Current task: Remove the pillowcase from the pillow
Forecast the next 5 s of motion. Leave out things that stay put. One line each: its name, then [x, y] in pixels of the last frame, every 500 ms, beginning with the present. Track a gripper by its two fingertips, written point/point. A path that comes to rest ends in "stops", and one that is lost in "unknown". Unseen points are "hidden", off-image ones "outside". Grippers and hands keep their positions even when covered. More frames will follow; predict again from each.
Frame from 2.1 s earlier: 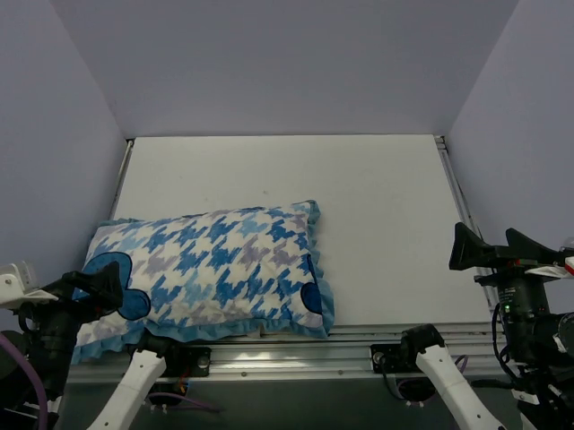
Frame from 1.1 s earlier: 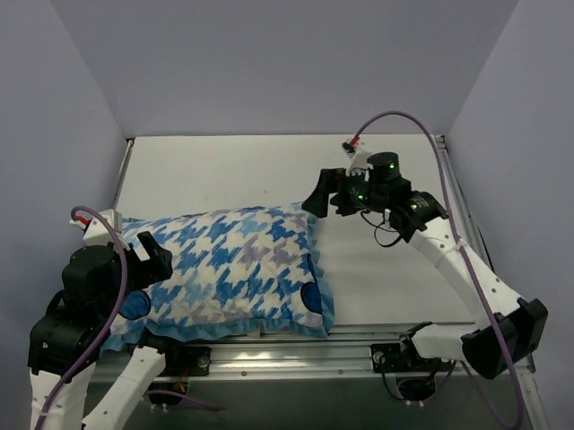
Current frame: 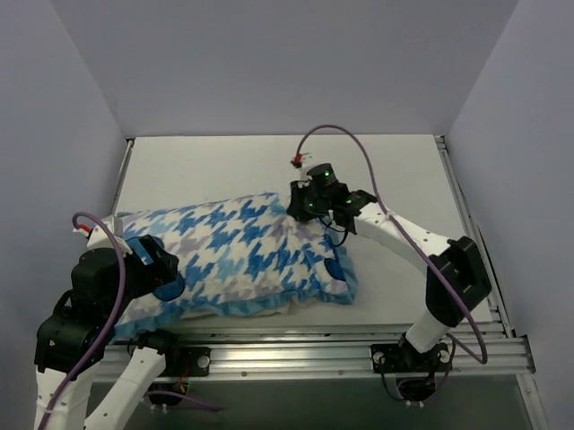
blue and white ruffled pillowcase: [230, 258] [270, 248] [236, 267] [236, 267] [245, 261] [279, 233] [305, 211] [293, 241] [292, 241] [275, 237] [230, 228]
robot's left gripper: [146, 269]/[177, 257] [157, 267]/[187, 256] [179, 267]/[207, 256] [185, 263]/[213, 253] [198, 270]/[223, 259] [250, 237]/[275, 229] [225, 245]/[248, 234] [187, 262]/[213, 251] [241, 208]/[269, 202] [226, 225]/[248, 210] [221, 196]/[251, 191]
robot's right gripper: [289, 212]/[291, 211] [328, 237]/[331, 237] [259, 293]/[288, 274] [270, 201]/[300, 194] [251, 224]/[253, 224] [285, 179]/[287, 178] [273, 232]/[275, 231] [230, 241]/[256, 220] [342, 218]/[378, 218] [309, 233]/[338, 230] [285, 205]/[315, 200]

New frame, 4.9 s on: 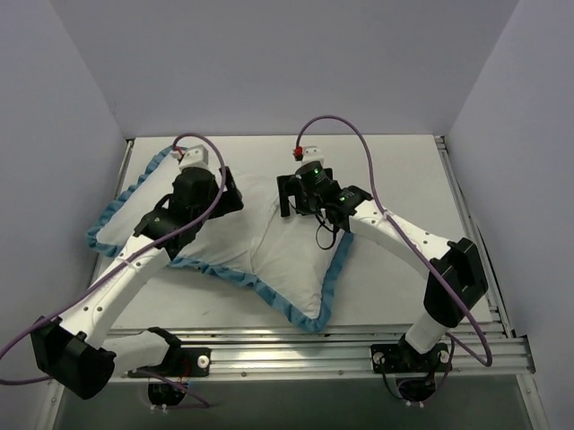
blue and white ruffled pillowcase: [230, 228] [229, 229] [225, 230] [225, 230] [221, 230] [220, 230] [221, 237] [224, 248] [218, 251] [220, 252] [225, 253]
white pillow: hidden hidden [228, 225] [227, 225] [224, 226] [223, 226] [224, 233] [225, 243] [220, 245] [222, 245] [227, 244]
robot's left gripper: [210, 202]/[239, 194] [240, 214]/[268, 212] [238, 220]/[263, 211] [268, 207]/[295, 219] [293, 211]/[318, 226] [303, 221]/[303, 221] [294, 226]/[294, 226] [291, 233]/[291, 233] [281, 243]/[281, 243] [277, 250]/[277, 250] [293, 216]/[293, 216]
robot's right gripper: [282, 205]/[312, 200] [299, 217]/[327, 216] [341, 234]/[344, 235] [322, 238]/[323, 238] [321, 236]/[323, 236] [325, 237]/[326, 237] [334, 226]/[335, 227] [345, 222]/[347, 222] [343, 221]/[344, 221] [353, 218]/[355, 218] [341, 208]/[361, 213]

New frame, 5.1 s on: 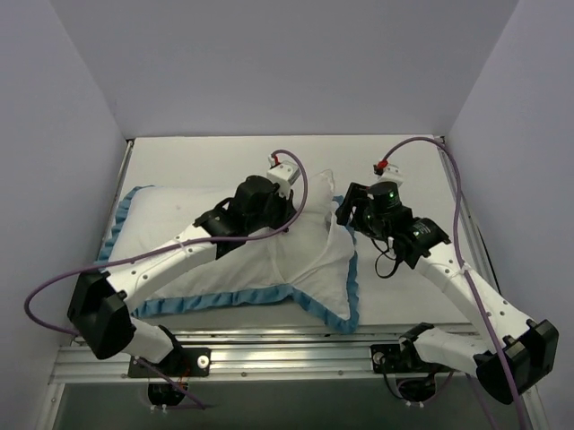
blue and white ruffled pillowcase: [226, 254] [221, 248] [219, 245] [220, 248] [222, 249] [224, 244] [232, 222] [235, 211] [233, 210] [237, 208] [250, 205]
white pillow: [228, 244] [226, 238] [224, 232] [226, 230] [231, 235] [233, 230] [240, 212] [243, 201] [241, 199] [253, 198] [289, 209]
robot's left gripper: [296, 212]/[296, 212] [299, 201]/[299, 201] [284, 185]/[284, 185] [269, 173]/[269, 173] [265, 198]/[290, 195] [218, 250]/[245, 241] [237, 217]/[263, 211] [246, 236]/[270, 236] [258, 260]/[270, 259] [252, 244]/[252, 244] [240, 230]/[240, 230]
robot's right gripper: [337, 212]/[359, 216] [319, 232]/[341, 237] [339, 254]/[341, 255] [340, 262]/[342, 263] [329, 214]/[358, 215] [297, 239]/[323, 231] [301, 245]/[303, 244] [290, 235]/[293, 234] [288, 235]/[291, 234] [297, 220]/[300, 219] [329, 233]/[332, 232]

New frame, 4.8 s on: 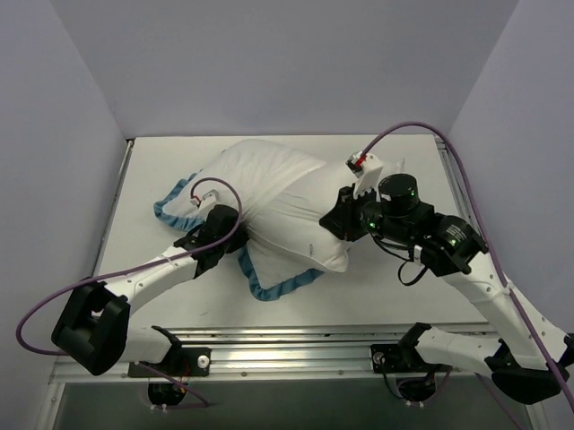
blue and white ruffled pillowcase: [247, 206] [256, 202] [256, 202] [306, 189] [330, 186] [335, 187] [338, 184] [340, 184] [342, 184] [345, 181] [362, 193]
white pillow: [289, 202] [289, 224] [297, 234] [301, 221] [304, 212] [304, 207] [304, 204] [305, 202] [306, 201] [308, 201] [303, 221]
robot's left gripper: [244, 235]/[244, 235] [231, 240]/[248, 232] [221, 238]/[244, 227] [251, 214]/[275, 207] [231, 181]/[259, 181] [281, 240]/[306, 261] [277, 259]/[282, 261] [279, 254]/[279, 254] [281, 249]/[281, 249] [264, 238]/[264, 238] [230, 241]/[230, 241]
robot's right gripper: [320, 221]/[323, 220] [319, 258]/[332, 244] [318, 216]/[347, 207] [303, 251]/[327, 246] [286, 224]/[310, 220] [331, 208]/[362, 210] [327, 244]/[356, 244] [301, 269]/[328, 264] [301, 267]/[315, 264] [345, 226]/[347, 227] [394, 206]/[395, 208]

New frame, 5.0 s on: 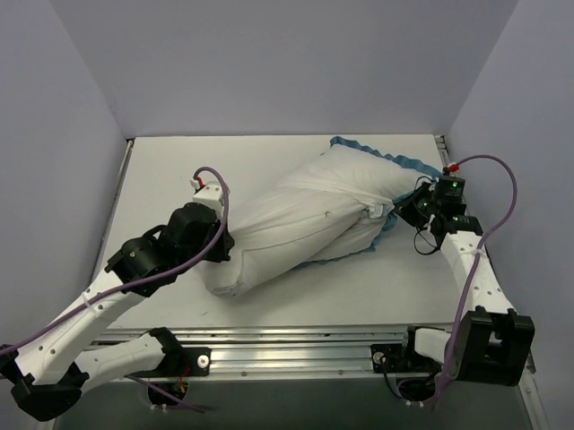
blue and white ruffled pillowcase: [362, 193] [338, 204] [338, 206] [338, 206] [343, 211] [347, 216] [358, 205] [379, 203] [386, 216] [381, 210] [377, 210]
white pillow: [303, 220] [286, 245] [284, 252] [284, 253] [279, 254] [270, 253] [256, 239] [236, 226] [220, 228] [216, 227] [213, 227]
robot's left gripper: [230, 241]/[230, 241] [235, 245]/[263, 253] [245, 210]/[270, 210] [269, 220]/[269, 220] [275, 214]/[275, 214] [266, 210]/[266, 210] [234, 205]/[234, 205] [193, 219]/[193, 219] [193, 196]/[193, 196] [165, 194]/[192, 181] [112, 187]/[148, 174]
robot's right gripper: [394, 207]/[395, 208] [381, 188]/[404, 202] [337, 206]/[365, 208] [312, 207]/[342, 204] [304, 175]/[334, 171] [324, 179]/[326, 179] [393, 166]/[395, 167] [446, 157]/[448, 158] [403, 149]/[405, 149] [370, 147]/[393, 152] [403, 146]/[442, 158]

